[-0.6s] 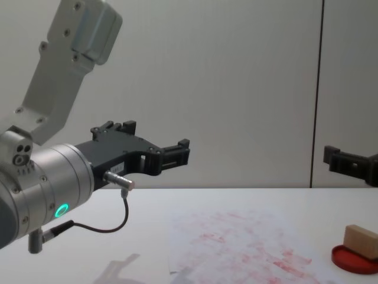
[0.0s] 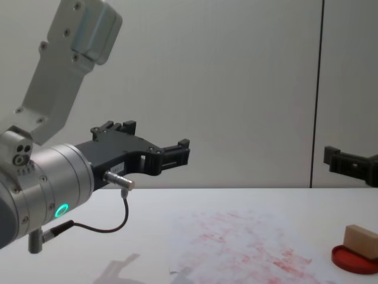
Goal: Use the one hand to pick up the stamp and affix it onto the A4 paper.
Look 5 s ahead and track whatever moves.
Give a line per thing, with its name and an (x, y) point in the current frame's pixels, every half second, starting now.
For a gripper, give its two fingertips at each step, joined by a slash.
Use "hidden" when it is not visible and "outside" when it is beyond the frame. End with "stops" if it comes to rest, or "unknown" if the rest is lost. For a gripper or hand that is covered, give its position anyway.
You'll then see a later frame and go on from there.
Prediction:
wooden block stamp: (362, 243) (362, 243) (362, 243) (362, 243) (362, 243) (362, 240) (353, 227) (322, 216) (296, 236) (269, 257) (267, 269)
right gripper: (328, 155)/(377, 147) (338, 179)/(377, 168) (348, 202)/(377, 190) (350, 221)/(377, 209) (348, 236)/(375, 227) (354, 234)/(369, 229) (349, 219)/(361, 215) (319, 208)/(331, 203) (292, 228)/(303, 222) (265, 248)/(276, 241) (262, 262)/(273, 254)

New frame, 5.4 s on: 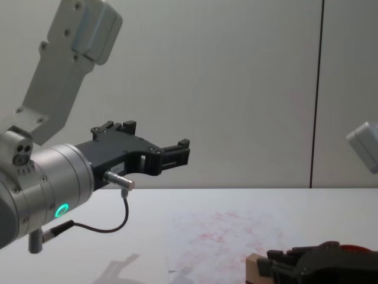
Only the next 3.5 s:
wooden block stamp: (266, 275) (266, 275) (296, 243) (326, 211) (348, 226) (358, 240) (361, 244) (361, 244)
right gripper: (260, 267)/(271, 259) (260, 267)/(270, 259) (291, 235)/(302, 229) (322, 204)/(333, 199) (344, 219)/(354, 214) (352, 233)/(364, 227) (347, 237)/(367, 227) (336, 217)/(370, 202)

